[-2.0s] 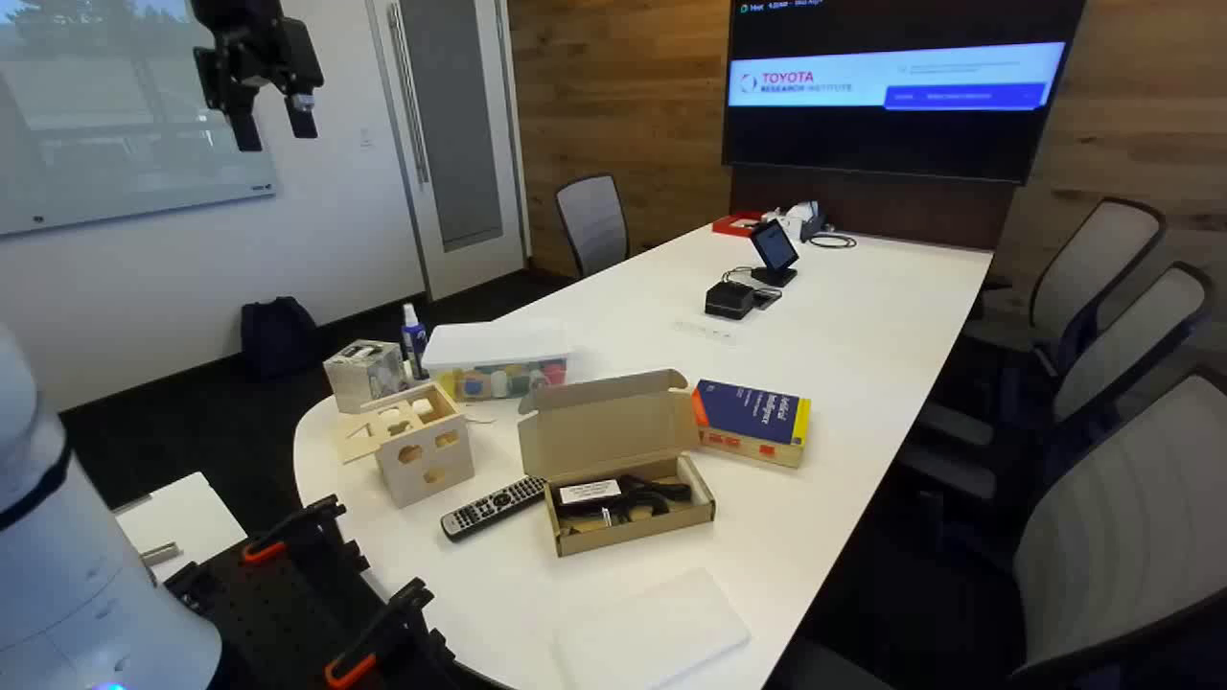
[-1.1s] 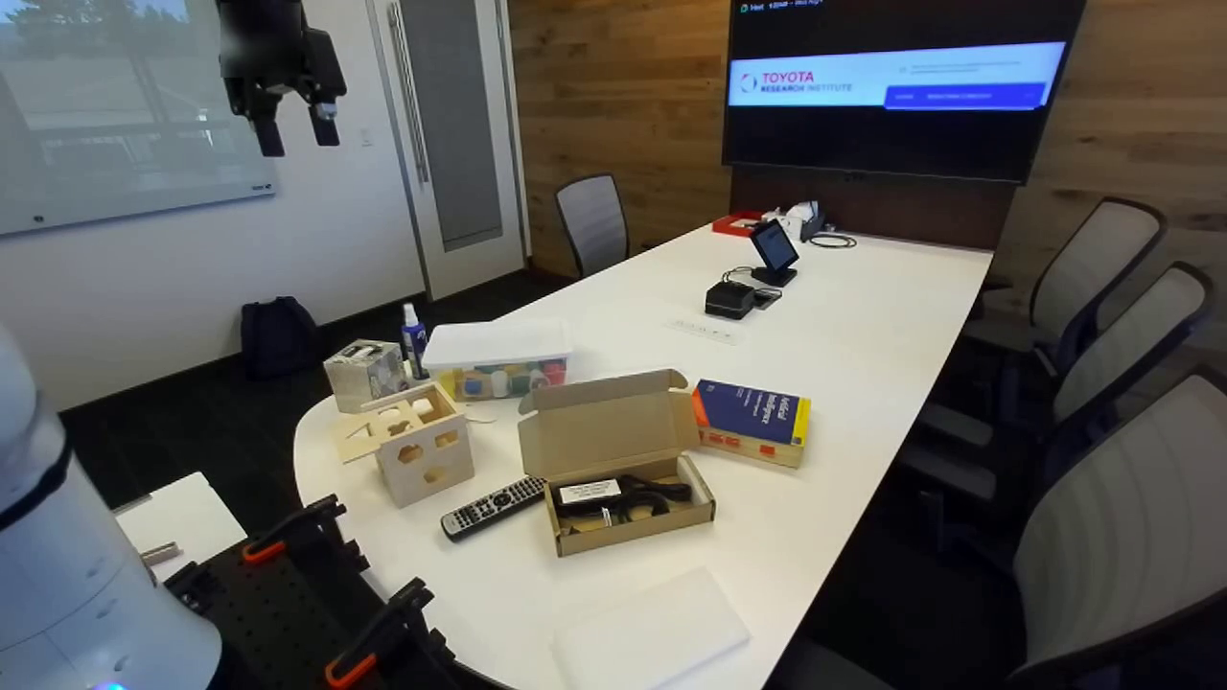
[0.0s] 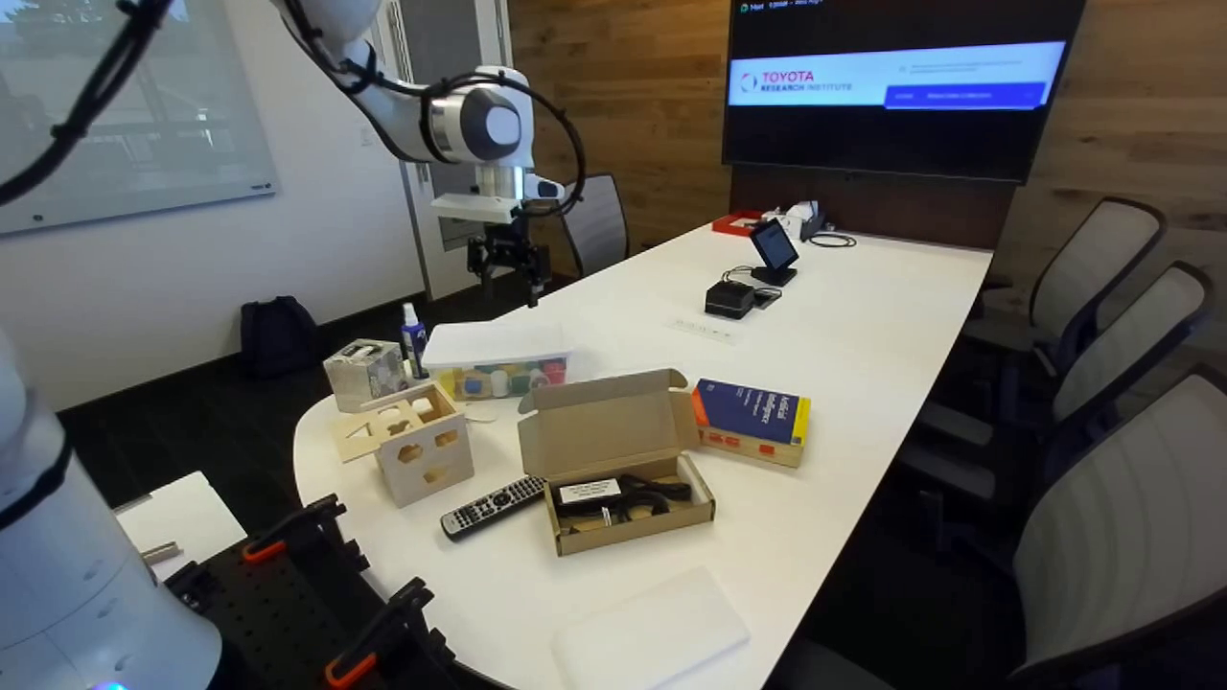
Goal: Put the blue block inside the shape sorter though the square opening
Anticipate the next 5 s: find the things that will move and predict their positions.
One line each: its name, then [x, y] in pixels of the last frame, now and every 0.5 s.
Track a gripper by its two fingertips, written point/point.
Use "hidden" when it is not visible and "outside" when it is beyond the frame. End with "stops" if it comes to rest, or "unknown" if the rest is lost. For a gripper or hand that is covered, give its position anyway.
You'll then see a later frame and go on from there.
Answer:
blue block: hidden hidden hidden hidden hidden hidden hidden hidden [558, 366] [510, 353] [462, 340]
gripper: [532, 307]/[490, 299] [559, 348]/[520, 339] [572, 379]/[534, 369] [587, 396]/[550, 386] [590, 411]/[554, 400] [588, 411]/[558, 402] [577, 418]/[563, 414] [576, 413]/[563, 408] [562, 375]/[548, 369] [510, 371]/[496, 362] [460, 360]/[447, 348]

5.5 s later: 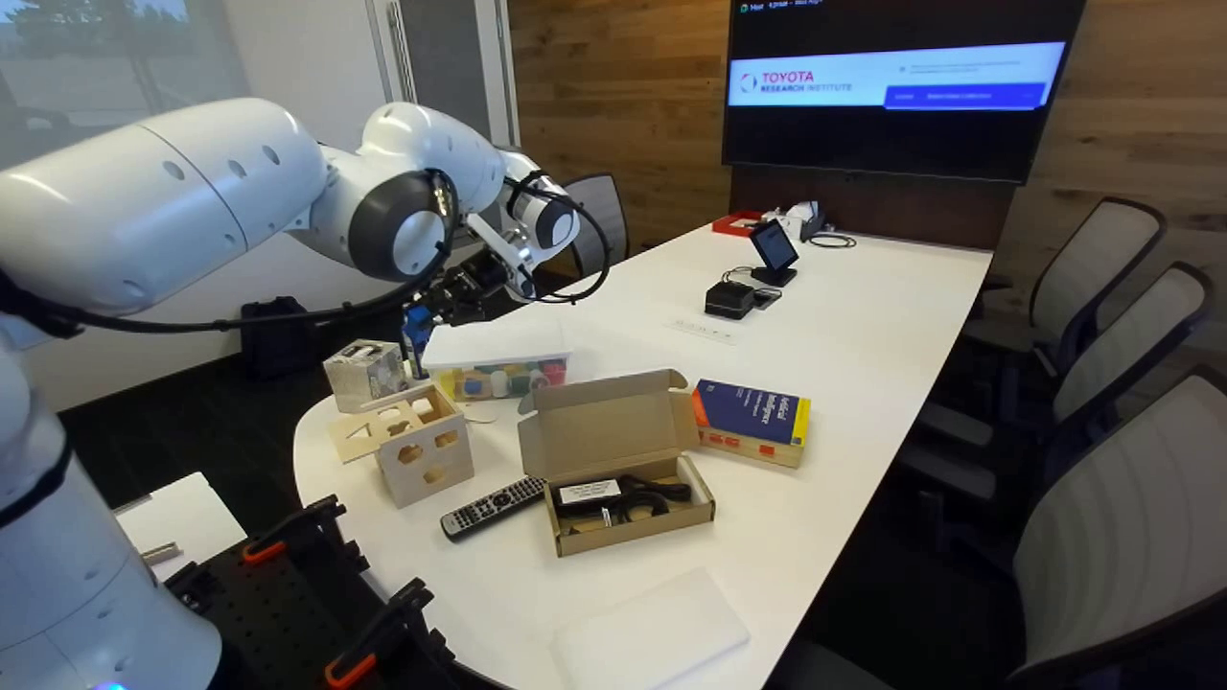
blue block: [418, 328] [399, 334] [383, 345] [367, 358] [364, 373] [367, 388] [372, 388] stops
gripper: [418, 329]/[407, 316] [388, 329]/[380, 320] [387, 340]/[383, 331] [365, 348]/[363, 339] [334, 370]/[332, 362] [350, 386]/[347, 377] [368, 384]/[362, 375] [364, 385]/[358, 375] [363, 390]/[357, 381] stops

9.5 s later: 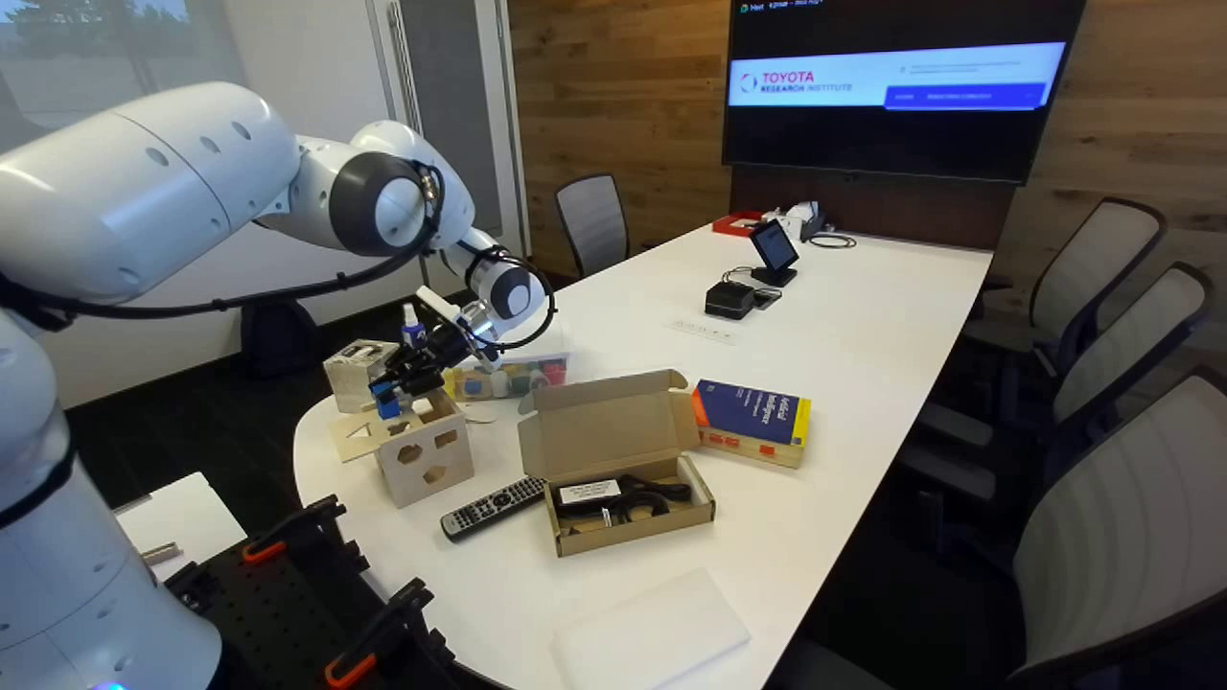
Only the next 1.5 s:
blue block: [385, 404] [431, 466] stops
gripper: [381, 401]/[373, 391] [394, 403]/[375, 381] [413, 373]/[392, 351] [444, 314]/[421, 297]

